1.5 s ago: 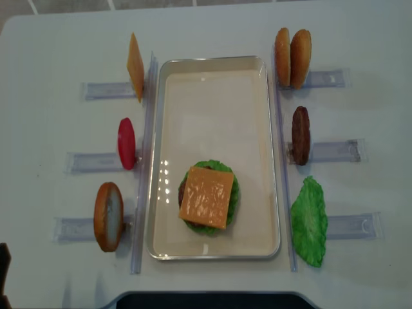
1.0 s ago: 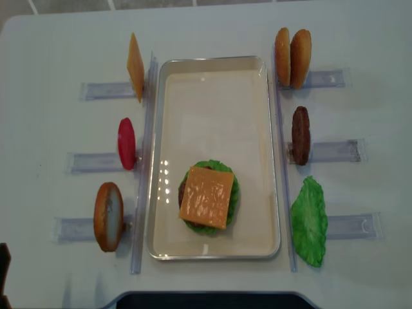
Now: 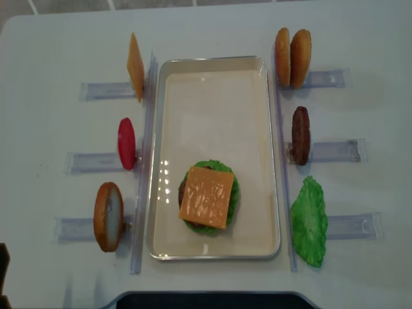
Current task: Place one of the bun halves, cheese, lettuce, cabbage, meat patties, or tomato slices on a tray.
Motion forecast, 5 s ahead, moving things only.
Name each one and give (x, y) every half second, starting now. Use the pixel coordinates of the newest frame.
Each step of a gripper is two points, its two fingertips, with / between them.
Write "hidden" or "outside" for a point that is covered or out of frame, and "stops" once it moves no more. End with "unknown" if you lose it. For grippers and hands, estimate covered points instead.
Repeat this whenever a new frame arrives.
right gripper: outside outside outside outside (396, 40)/(403, 68) (379, 29)/(408, 31) (354, 25)/(380, 25) (328, 25)/(355, 26) (282, 22)/(309, 22) (276, 13)/(312, 13) (270, 26)/(308, 25)

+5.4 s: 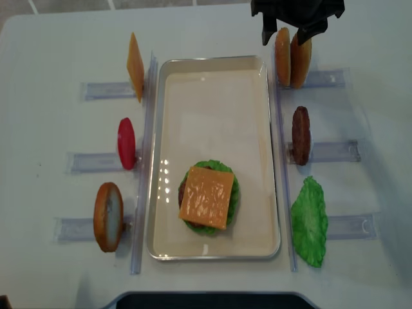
sesame top bun half: (283, 57) (283, 57) (283, 57) (283, 57) (286, 48) (285, 41) (275, 73) (259, 140) (236, 181) (217, 196) (208, 196)
right gripper: (265, 44)/(300, 44) (262, 51)/(296, 49) (263, 57)/(295, 55) (276, 59)/(292, 57) (280, 51)/(296, 48) (278, 40)/(297, 40) (269, 70)/(287, 72) (256, 139)/(270, 142) (235, 181)/(248, 182) (217, 195)/(230, 196) (207, 194)/(220, 194)

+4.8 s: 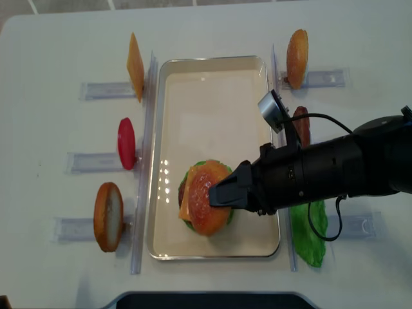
sesame top bun half: (210, 198) (205, 191) (201, 189) (199, 193) (198, 195) (197, 189) (199, 186) (201, 187) (203, 188) (207, 191) (210, 192)
right gripper: (209, 196)/(221, 196) (204, 190)/(216, 190) (199, 188)/(212, 188) (198, 191)/(210, 191) (196, 194)/(209, 194) (195, 188)/(208, 188) (198, 185)/(210, 186) (197, 186)/(214, 188) (197, 189)/(219, 192) (204, 195)/(231, 200) (216, 181)/(245, 193)

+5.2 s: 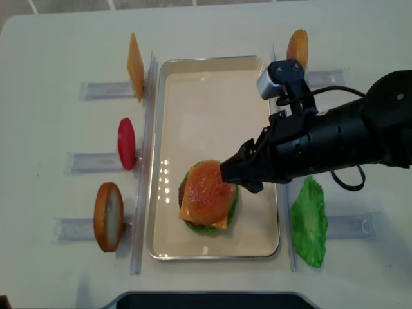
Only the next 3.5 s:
right gripper: (221, 173)/(251, 188) (290, 133)/(319, 153) (398, 151)/(411, 171) outside outside outside outside outside

